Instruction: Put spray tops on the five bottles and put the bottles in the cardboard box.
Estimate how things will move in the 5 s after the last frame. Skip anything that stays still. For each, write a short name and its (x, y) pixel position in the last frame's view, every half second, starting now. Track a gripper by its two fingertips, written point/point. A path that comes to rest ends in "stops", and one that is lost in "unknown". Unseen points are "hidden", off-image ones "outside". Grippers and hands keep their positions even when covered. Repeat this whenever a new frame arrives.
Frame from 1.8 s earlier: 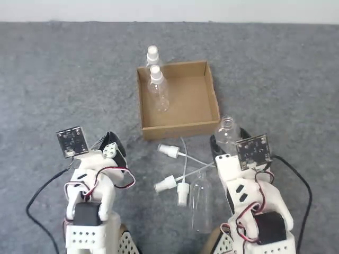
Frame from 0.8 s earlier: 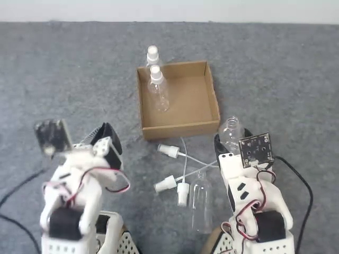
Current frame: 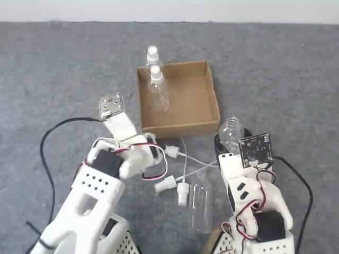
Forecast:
white spray top with tube: (180, 154) (180, 154) (180, 156) (181, 158) (183, 161) (186, 164) (179, 173) (180, 173) (180, 173) (178, 172) (168, 171)
white spray top with tube: (175, 180) (175, 180) (175, 180) (175, 180) (175, 180) (175, 180) (169, 181) (169, 183) (169, 183) (166, 187) (149, 211)
white spray top with tube: (183, 183) (183, 183) (183, 183) (183, 183) (183, 183) (183, 183) (179, 187) (179, 187) (179, 187) (177, 187) (168, 186)
clear plastic bottle: (201, 204) (201, 204) (201, 204) (201, 204) (201, 204) (200, 204) (176, 235) (174, 237) stops
left gripper: (145, 141)/(151, 139) (153, 147)/(164, 141) (157, 149)/(167, 143) (161, 152)/(170, 145) (166, 155)/(173, 148) (173, 159)/(177, 152) (169, 162)/(177, 157) (159, 154)/(170, 149) (153, 157)/(166, 153) (168, 168)/(182, 163) (161, 164)/(172, 159)

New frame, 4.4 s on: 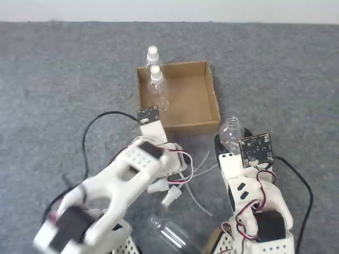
clear plastic bottle: (233, 140) (233, 140) (233, 140) (233, 140) (232, 140) (229, 141) (223, 142) (217, 144) (215, 145) stops
white spray top with tube: (180, 173) (170, 172) (168, 171) (162, 168) (154, 160) (144, 153) (138, 148) (129, 139) (120, 128) (109, 114) (100, 108)
white spray top with tube: (169, 183) (152, 206) (146, 212) stops
white spray top with tube: (179, 187) (170, 186) stops
left gripper: (169, 169)/(184, 164) (162, 164)/(174, 160) (161, 163)/(170, 159) (154, 157)/(163, 153) (143, 149)/(152, 143) (131, 140)/(140, 132) (123, 131)/(131, 123) (113, 123)/(120, 116) (103, 111)/(109, 106) (90, 96)/(97, 91) (79, 89)/(87, 85)
right gripper: (216, 135)/(244, 128) (216, 135)/(244, 128) (216, 135)/(244, 128) (216, 135)/(244, 128) (215, 135)/(243, 128) (212, 136)/(240, 128) (207, 138)/(233, 129) (201, 141)/(227, 131) (198, 143)/(224, 132) stops

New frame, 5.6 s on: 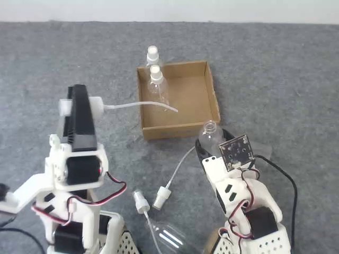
clear plastic bottle: (213, 143) (209, 143) (206, 144) (202, 145) (199, 146) stops
white spray top with tube: (95, 107) (112, 109) (129, 111) (143, 113) (148, 116) (166, 127) (174, 132) (179, 137) (183, 140) (182, 140) (179, 135)
left gripper: (72, 87)/(79, 85) (91, 88)/(100, 87) (111, 90)/(120, 89) (126, 91)/(137, 91) (133, 93)/(143, 94) (156, 104)/(166, 106) (167, 110)/(176, 112) (173, 115)/(182, 118) (179, 121)/(188, 124) (175, 121)/(188, 124) (163, 118)/(180, 120)
right gripper: (197, 140)/(222, 129) (193, 141)/(218, 129) (190, 142)/(213, 128) (187, 144)/(208, 128) (185, 146)/(205, 130) stops

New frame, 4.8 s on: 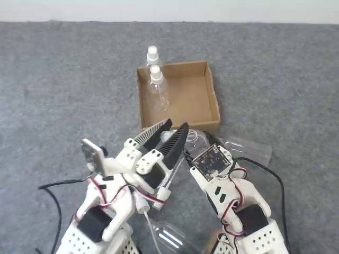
clear plastic bottle: (198, 147) (195, 148) (190, 148) (188, 145) (187, 145) (185, 145) (182, 149) (182, 149) (184, 148) stops
left gripper: (170, 119)/(186, 122) (162, 119)/(179, 122) (167, 122)/(184, 126) (162, 122)/(179, 125) (149, 118)/(167, 120) (136, 114)/(154, 115) (145, 118)/(163, 119) (147, 119)/(166, 119) (143, 122)/(161, 121) (137, 118)/(155, 117) (149, 120)/(166, 121)
right gripper: (183, 149)/(204, 131) (179, 151)/(199, 132) (172, 153)/(192, 130) (170, 149)/(189, 125) (168, 148)/(189, 125) (167, 146)/(188, 125) (164, 151)/(185, 130) (164, 152)/(184, 131) (167, 149)/(187, 128) stops

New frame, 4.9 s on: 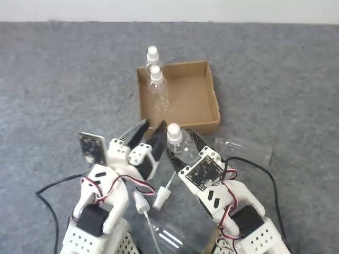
clear plastic bottle: (184, 148) (186, 147) (187, 146) (186, 147) (185, 147) (188, 147) (190, 146) (197, 139) (203, 127) (198, 119) (191, 114)
white spray top with tube: (177, 139) (183, 142) (188, 146) (188, 148) (188, 150) (191, 149) (193, 148) (201, 142) (211, 135) (207, 125) (198, 114)
left gripper: (148, 119)/(165, 120) (155, 124)/(171, 127) (162, 130)/(178, 134) (157, 129)/(174, 132) (148, 126)/(165, 127) (120, 120)/(137, 117) (113, 127)/(128, 124) (112, 129)/(127, 126) (113, 131)/(128, 128) stops
right gripper: (166, 149)/(186, 129) (168, 150)/(187, 129) (170, 151)/(188, 130) (170, 151)/(188, 131) (170, 150)/(188, 133) (174, 150)/(191, 133) (176, 149)/(194, 133) (181, 141)/(201, 126) (186, 126)/(211, 111) (181, 119)/(206, 104) (174, 113)/(198, 100)

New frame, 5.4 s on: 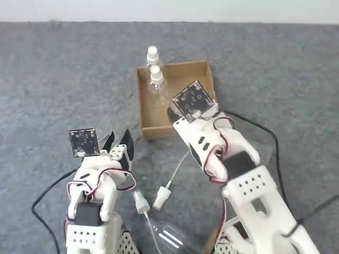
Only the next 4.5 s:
clear plastic bottle: (184, 109) (171, 108) (160, 109) (160, 111) stops
white spray top with tube: (191, 105) (177, 102) (164, 100) (160, 101) (159, 102) stops
right gripper: (168, 108)/(191, 96) (155, 108)/(178, 96) (145, 109)/(167, 96) (146, 114)/(168, 100) (145, 115)/(167, 100) (145, 116)/(166, 101) (144, 116)/(166, 101) (147, 120)/(179, 100) (148, 122)/(181, 101) (149, 123)/(183, 102)

